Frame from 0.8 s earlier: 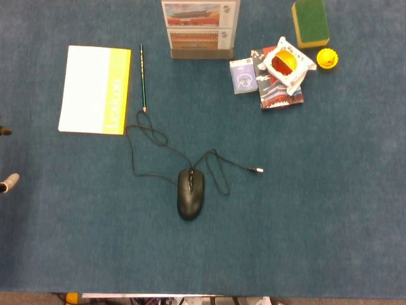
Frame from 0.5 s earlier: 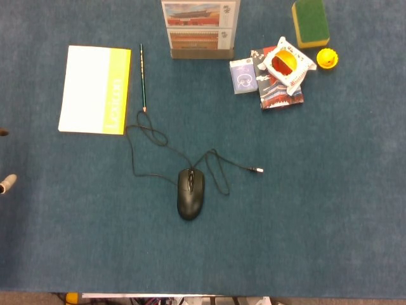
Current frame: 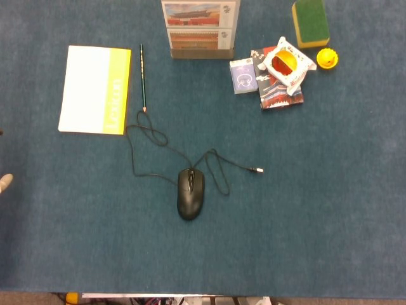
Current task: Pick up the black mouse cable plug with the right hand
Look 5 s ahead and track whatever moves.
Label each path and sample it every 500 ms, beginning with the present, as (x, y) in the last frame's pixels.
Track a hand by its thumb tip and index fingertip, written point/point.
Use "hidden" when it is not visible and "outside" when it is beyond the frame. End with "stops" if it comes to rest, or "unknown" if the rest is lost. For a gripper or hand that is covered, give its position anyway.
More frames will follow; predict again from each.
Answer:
left robot hand: (11, 176)/(2, 133) (12, 179)/(3, 135) (10, 181)/(0, 138) (11, 182)/(1, 140) (10, 183)/(0, 141) (7, 184)/(0, 142) (5, 186)/(0, 144) (3, 188)/(0, 146) (1, 189)/(0, 148) outside outside
right robot hand: outside (357, 153)/(363, 137) (318, 147)/(322, 130) (301, 154)/(304, 137) (285, 170)/(281, 149) (273, 178)/(264, 153) (264, 179)/(253, 155) (258, 180)/(247, 159) (256, 178)/(247, 163) (257, 177)/(250, 167) (259, 178)/(252, 168)

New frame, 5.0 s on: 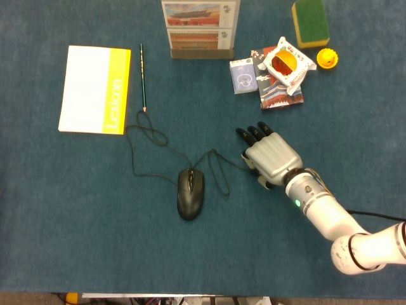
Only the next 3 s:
black mouse cable plug: (258, 172) (259, 174) (262, 158) (253, 140) (252, 126) (246, 121) (236, 123)
left robot hand: outside outside outside (30, 173)/(23, 132) (52, 162)/(49, 121) (68, 148)/(68, 108) (67, 141)/(66, 100)
right robot hand: (259, 178)/(252, 168) (259, 177)/(255, 171) (262, 161)/(260, 155) (253, 143)/(252, 137) (252, 130)/(251, 123) (247, 124)/(247, 116) (237, 127)/(237, 119)

